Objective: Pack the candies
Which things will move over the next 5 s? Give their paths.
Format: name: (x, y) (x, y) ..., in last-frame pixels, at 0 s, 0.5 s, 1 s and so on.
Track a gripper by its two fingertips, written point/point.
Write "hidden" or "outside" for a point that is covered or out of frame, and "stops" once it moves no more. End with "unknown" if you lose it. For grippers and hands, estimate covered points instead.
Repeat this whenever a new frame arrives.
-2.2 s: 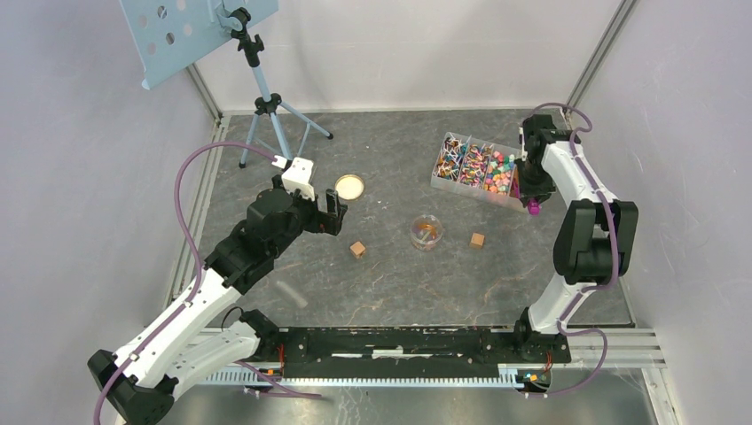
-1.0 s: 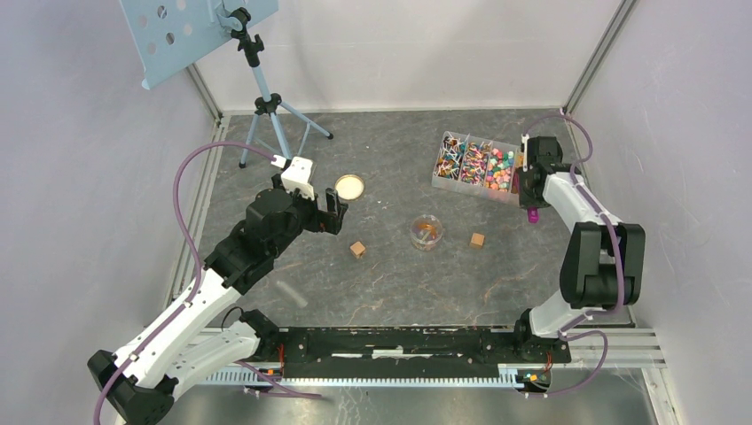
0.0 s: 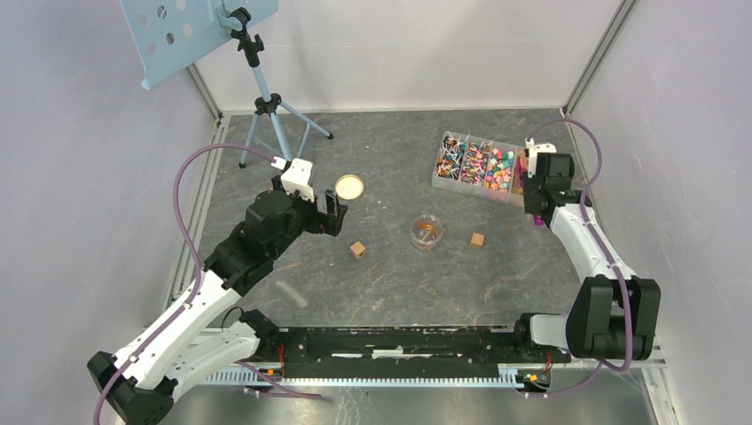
magenta plastic scoop: (530, 193) (497, 191) (465, 190) (444, 205) (446, 220) (444, 230) (440, 234) (439, 235) hidden hidden (416, 203)
orange candies: (522, 171) (491, 179) (460, 186) (442, 207) (445, 222) hidden hidden hidden (425, 236) stops
robot's right gripper: (533, 204)/(541, 203) (523, 192)/(532, 190) (488, 200)/(495, 195) (471, 229)/(474, 222) (480, 236)/(482, 228) (484, 239)/(486, 231) (480, 240)/(482, 232) (484, 239)/(486, 231) (485, 237)/(487, 229) (484, 235)/(485, 227) (470, 219)/(473, 210)

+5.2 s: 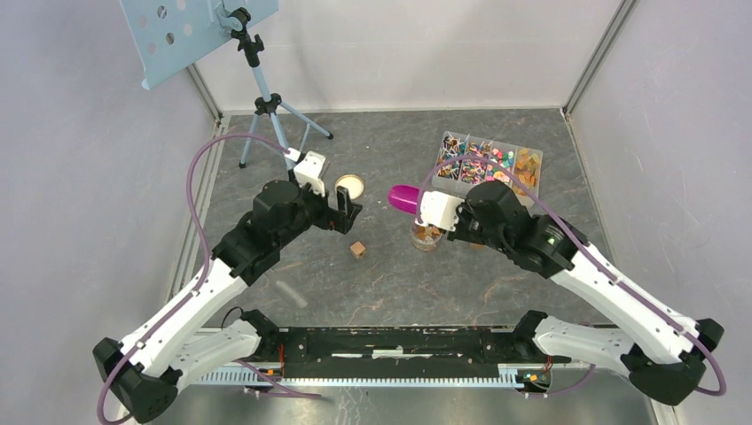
magenta plastic scoop: (416, 203) (407, 207) (397, 211) (401, 206) (404, 201) (411, 191) hidden hidden hidden (530, 183) (529, 187)
robot's left gripper: (330, 193)/(360, 205) (364, 195)/(382, 201) (361, 201)/(364, 202) (361, 206)/(362, 205) (364, 208)/(365, 207) (355, 210)/(366, 199) (357, 178)/(379, 171) (401, 166)/(421, 164) (426, 159)/(438, 158) (431, 168)/(439, 167) (436, 168)/(440, 168)
robot's right gripper: (459, 219)/(462, 210) (442, 227)/(445, 218) (426, 224)/(429, 214) (423, 220)/(425, 211) (420, 216)/(422, 206) (428, 195)/(432, 187) (493, 155)/(503, 152) (529, 157)/(539, 155) (540, 161)/(550, 159) (537, 177)/(547, 176) (534, 178)/(543, 178)

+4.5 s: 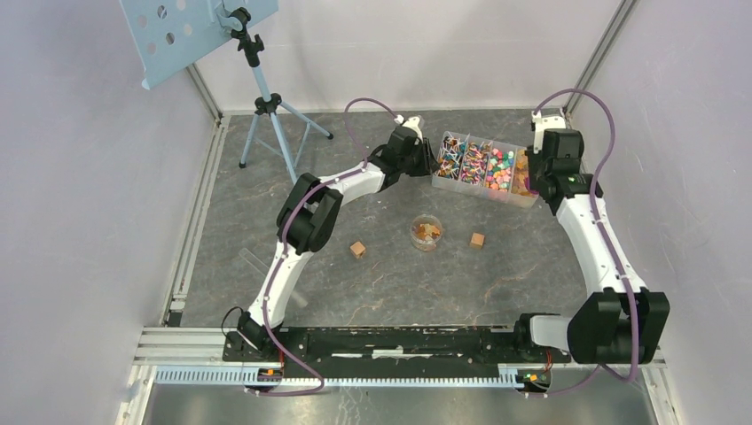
magenta plastic scoop: (531, 184) (529, 187) (527, 188) (525, 188) (524, 187) (525, 185) (525, 185) (523, 184) (520, 180) (517, 176) (485, 176)
orange candies: (525, 171) (525, 171) (525, 171) (525, 171) (525, 170) (523, 168) (523, 169) (521, 168) (517, 167) (514, 166) (479, 169)
robot's left gripper: (432, 168)/(439, 167) (436, 168)/(440, 168) (437, 168)/(440, 168) (437, 168)/(440, 168) (437, 168)/(440, 168) (437, 168)/(440, 168) (437, 168)/(440, 168) (436, 168)/(442, 168) (436, 161)/(448, 161) (423, 155)/(447, 157) (389, 158)/(417, 162)
robot's right gripper: (538, 177)/(547, 176) (534, 178)/(543, 178) (529, 191)/(537, 191) (528, 199)/(536, 199) (527, 196)/(535, 196) (527, 195)/(535, 195) (527, 199)/(535, 199) (527, 203)/(535, 203) (530, 199)/(539, 199) (522, 195)/(531, 194) (490, 201)/(498, 198)

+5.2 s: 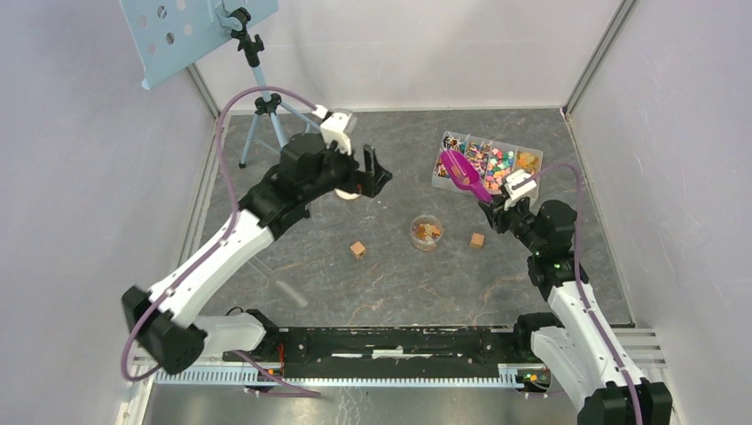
magenta plastic scoop: (466, 176) (447, 188) (448, 209) (452, 225) (454, 233) (448, 231) (435, 223) (423, 215) (416, 211) (419, 212) (423, 198)
orange candies: (459, 170) (440, 185) (442, 207) (445, 224) (443, 230) (433, 229) (431, 231) stops
robot's left gripper: (361, 164)/(391, 174) (327, 200)/(357, 215) (322, 200)/(353, 216) (320, 199)/(351, 215) (320, 200)/(351, 216) (320, 200)/(350, 216) (319, 201)/(350, 217) (315, 201)/(347, 215) (351, 202)/(375, 209) (364, 203)/(376, 206) (356, 199)/(383, 204)
robot's right gripper: (480, 200)/(487, 196) (469, 207)/(474, 199) (471, 230)/(475, 222) (477, 235)/(480, 227) (478, 240)/(481, 232) (473, 237)/(476, 229) (473, 236)/(476, 228) (460, 224)/(464, 215) (435, 227)/(439, 218) (432, 221)/(437, 211) (435, 210)/(440, 201)

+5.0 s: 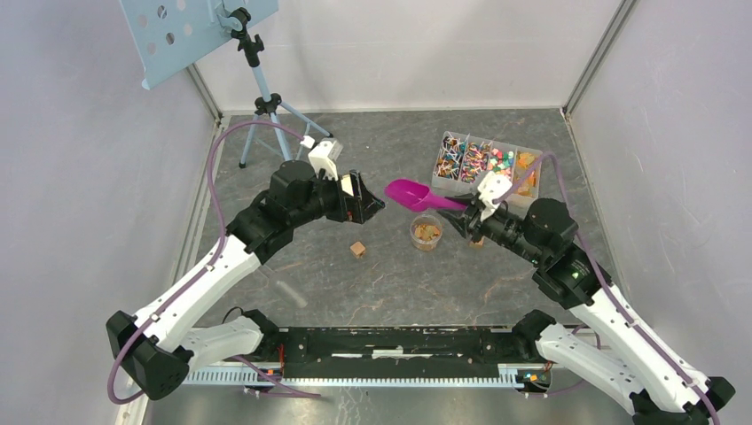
magenta plastic scoop: (423, 197) (472, 179) (487, 184) hidden (506, 180) (503, 183) (501, 183) (501, 183) (502, 184) stops
robot's left gripper: (356, 199)/(383, 203) (378, 177)/(402, 179) (417, 162)/(434, 162) (430, 162)/(443, 163) (436, 171)/(441, 171) stops
robot's right gripper: (439, 206)/(444, 198) (479, 187)/(488, 183) (494, 191)/(504, 189) (510, 182)/(520, 181) (511, 175)/(520, 175) (508, 178)/(517, 177) (505, 187)/(513, 187) (504, 188)/(512, 188) (504, 191)/(512, 190) (505, 197)/(513, 197) (509, 201)/(517, 200)

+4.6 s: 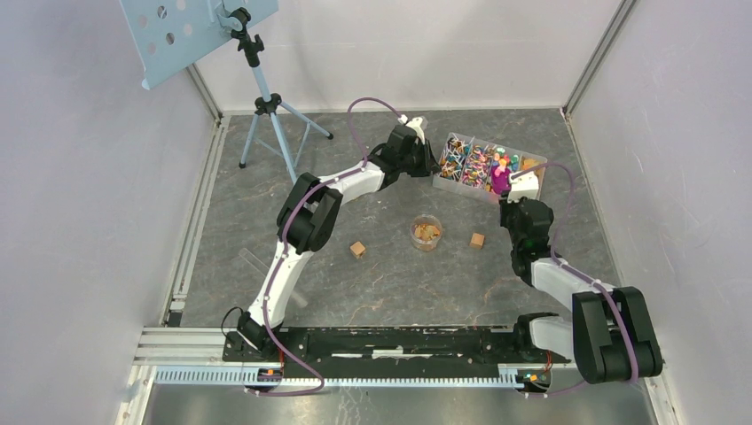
magenta plastic scoop: (503, 186) (509, 187) (512, 184) (500, 173) (471, 176) (445, 195) (444, 214) (450, 227) (452, 229) (454, 198) (499, 151)
pink star candies: (501, 170) (505, 172) (508, 172) (494, 166) (462, 171) (435, 192) (431, 212) (427, 223) stops
robot's left gripper: (438, 170)/(441, 170) (437, 170)/(445, 170) (435, 169)/(448, 168) (424, 160)/(448, 158) (389, 150)/(417, 154) (347, 188)/(376, 199) (330, 197)/(360, 211) (329, 197)/(359, 212) (329, 197)/(359, 212) (331, 204)/(361, 218) (370, 171)/(396, 179)
robot's right gripper: (506, 199)/(514, 198) (510, 201)/(518, 200) (514, 201)/(523, 200) (504, 194)/(513, 192) (478, 196)/(485, 190) (461, 207)/(466, 199) (463, 227)/(467, 219) (467, 232)/(470, 223) (468, 234)/(471, 226) (472, 205)/(477, 197) (508, 171)/(518, 168)

